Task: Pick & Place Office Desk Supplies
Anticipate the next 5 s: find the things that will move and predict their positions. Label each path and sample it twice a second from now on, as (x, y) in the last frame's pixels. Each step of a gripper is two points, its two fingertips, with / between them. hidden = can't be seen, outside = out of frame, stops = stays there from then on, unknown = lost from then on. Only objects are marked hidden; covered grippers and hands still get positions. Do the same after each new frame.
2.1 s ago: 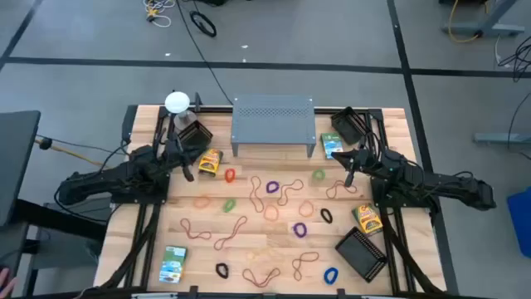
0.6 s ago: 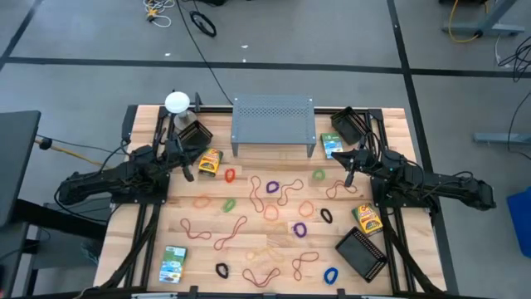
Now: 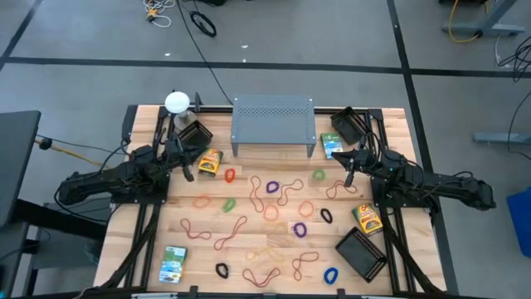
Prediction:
robot's left gripper: (206, 147)/(207, 148) (206, 147)/(207, 148) (206, 147)/(206, 148) (198, 137)/(198, 138) (200, 151)/(200, 151) (216, 152)/(216, 152) (201, 147)/(201, 148) (197, 142)/(200, 145) (200, 141)/(206, 146) (199, 145)/(202, 148) (195, 148)/(195, 149)

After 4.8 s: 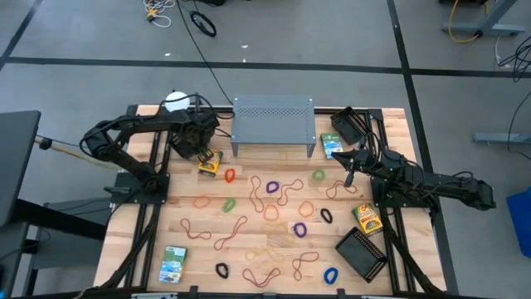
black plastic basket: (190, 141) (190, 137) (198, 122) (238, 97) (250, 95) (251, 98) stops
robot's left gripper: (197, 148)/(198, 150) (196, 146)/(196, 147) (200, 133)/(200, 134) (241, 105)/(241, 105) (250, 106)/(250, 107) (251, 109)/(251, 110) (249, 110)/(249, 111) (250, 112)/(251, 113) (250, 108)/(250, 112) (254, 100)/(254, 108) (273, 130)/(273, 130)

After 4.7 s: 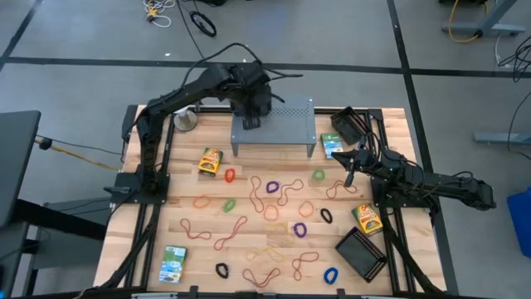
black plastic basket: (361, 254) (361, 254) (361, 254) (361, 254) (361, 254) (361, 254) (361, 254) (361, 254) (362, 253) (349, 242) (317, 189)
robot's left gripper: (260, 111)/(261, 116) (277, 140)/(277, 140) (259, 158)/(259, 159) (239, 163)/(239, 163) (233, 161)/(234, 161) (234, 161)/(234, 162) (234, 162)/(234, 162) stops
robot's right gripper: (331, 154)/(331, 153) (331, 154)/(331, 153) (331, 154)/(331, 153) (331, 154)/(332, 152) (330, 156)/(330, 155) (327, 166)/(327, 166) (328, 213)/(328, 213) (348, 261)/(353, 256) (348, 264)/(353, 259) (342, 251)/(342, 251) (315, 197)/(315, 196)

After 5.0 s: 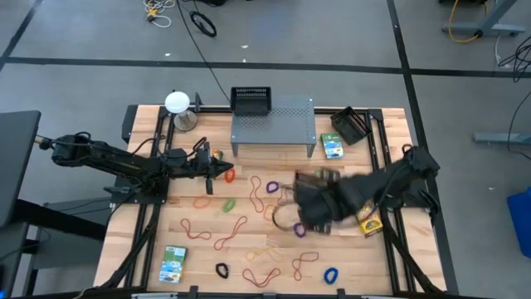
black plastic basket: (317, 189) (307, 152) (297, 115) (293, 101) stops
robot's left gripper: (234, 165)/(234, 166) (234, 165)/(234, 165) (233, 162)/(233, 162) (233, 162)/(233, 162) (233, 162)/(233, 163) (233, 162)/(233, 163) (233, 162)/(233, 163) (233, 162)/(233, 163) (233, 162)/(233, 162) (232, 159)/(233, 159) (232, 155)/(232, 155)
robot's right gripper: (315, 197)/(315, 196) (305, 127)/(305, 127) (297, 112)/(297, 112) (295, 110)/(295, 110) (291, 112)/(292, 108) (290, 114)/(291, 108) (292, 110)/(293, 104) (319, 113)/(319, 113) (315, 114)/(315, 114) (321, 118)/(321, 117) (338, 136)/(338, 136)

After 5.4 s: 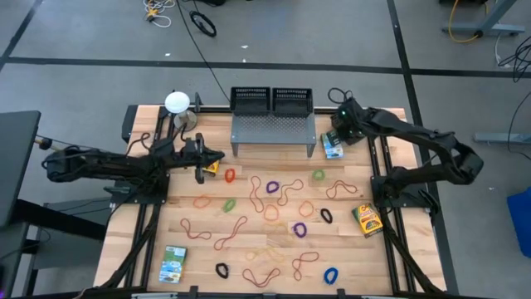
black plastic basket: (351, 125) (351, 125) (354, 129) (359, 144) (337, 156) (301, 147) (276, 128) stops
robot's right gripper: (339, 132)/(344, 130) (338, 132)/(343, 130) (342, 132)/(343, 131) (352, 140)/(352, 139) (339, 174)/(339, 174) (282, 156)/(282, 155) (275, 142)/(275, 142) (273, 141)/(273, 140) (274, 139)/(274, 138) stops

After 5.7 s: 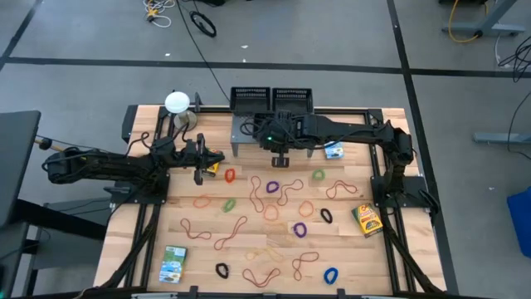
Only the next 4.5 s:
robot's left gripper: (225, 157)/(225, 157) (225, 157)/(225, 157) (225, 157)/(225, 157) (225, 157)/(225, 157) (225, 157)/(225, 157) (224, 155)/(224, 156) (227, 154)/(227, 154) (238, 165)/(238, 166) (231, 183)/(231, 183) (230, 195)/(230, 195)
robot's right gripper: (272, 141)/(273, 134) (281, 135)/(282, 134) (297, 154)/(297, 154) (302, 160)/(302, 159) stops

